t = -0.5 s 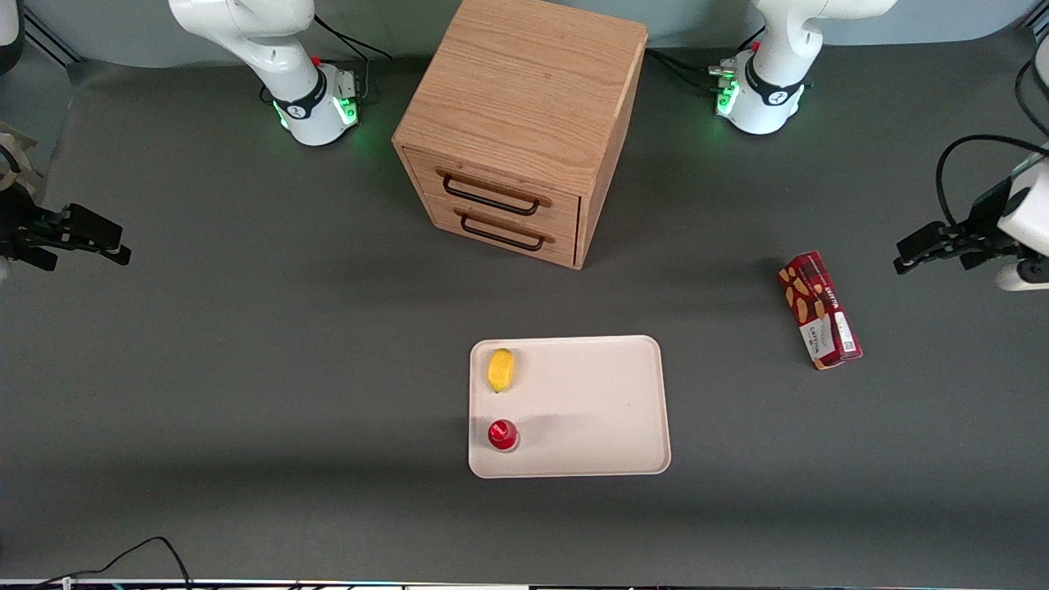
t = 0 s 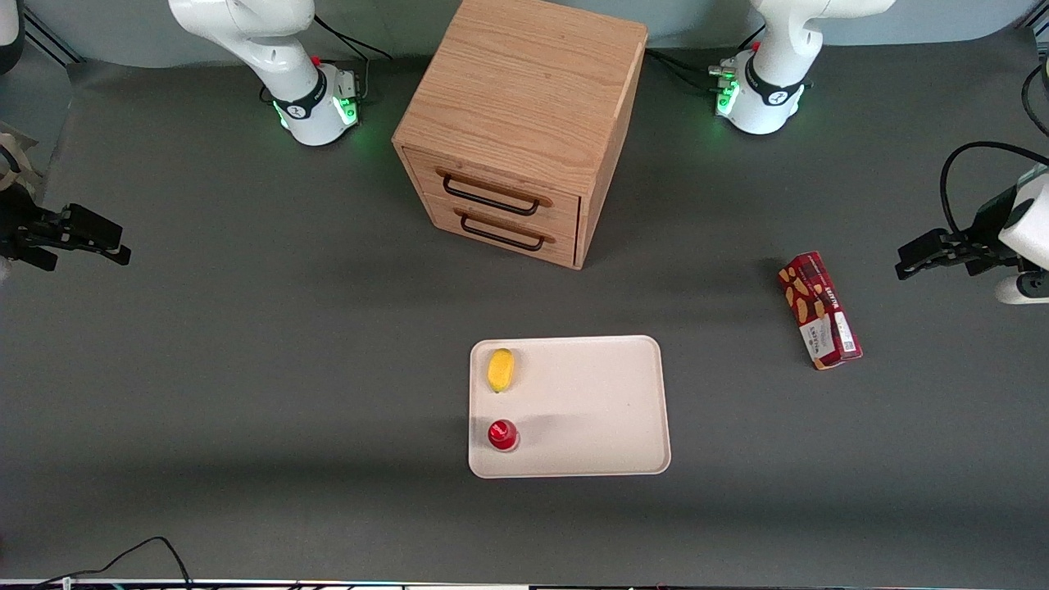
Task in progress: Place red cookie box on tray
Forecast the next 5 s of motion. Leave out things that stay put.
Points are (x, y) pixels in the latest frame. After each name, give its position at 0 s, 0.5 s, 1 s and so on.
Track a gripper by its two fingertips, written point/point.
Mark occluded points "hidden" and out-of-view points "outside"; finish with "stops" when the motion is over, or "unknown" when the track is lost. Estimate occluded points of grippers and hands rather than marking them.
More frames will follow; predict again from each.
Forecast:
red cookie box: (819, 310) (819, 310) (819, 310) (821, 309) (826, 307) (859, 279) (865, 248) (738, 295) (647, 363) (635, 390) (630, 396)
gripper: (901, 274)/(966, 270) (878, 293)/(939, 287) (831, 322)/(881, 316) (811, 333)/(850, 329) (826, 335)/(839, 334) (868, 309)/(880, 307) (896, 276)/(910, 273) (731, 331)/(743, 326) (660, 398)/(672, 394) (638, 419)/(649, 417) (630, 424)/(640, 422)

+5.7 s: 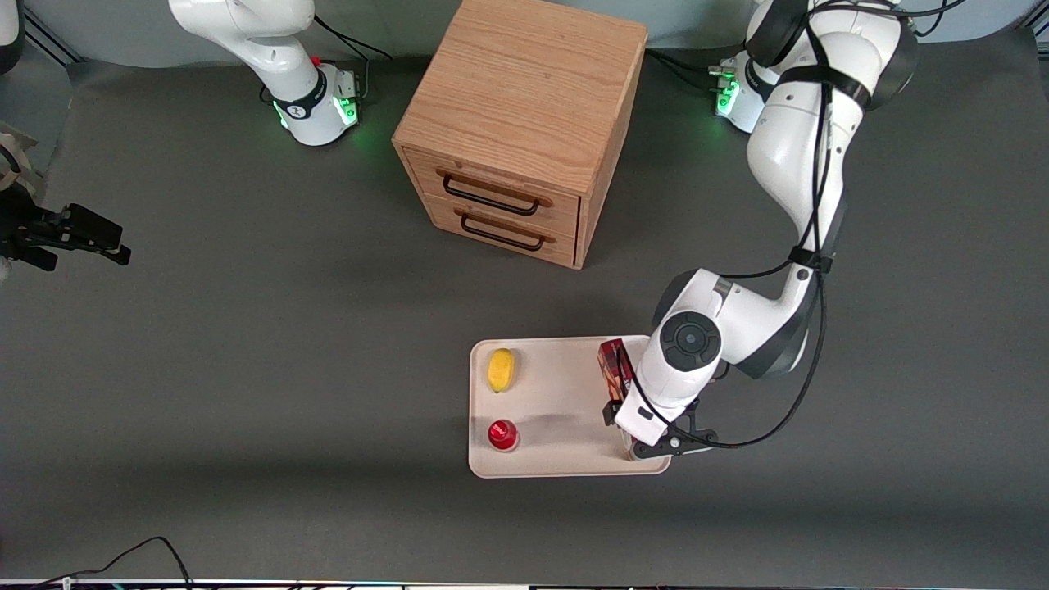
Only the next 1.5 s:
gripper: (620, 423)/(668, 415) (661, 384)/(717, 372) (815, 315)/(885, 310) (890, 275)/(958, 273)

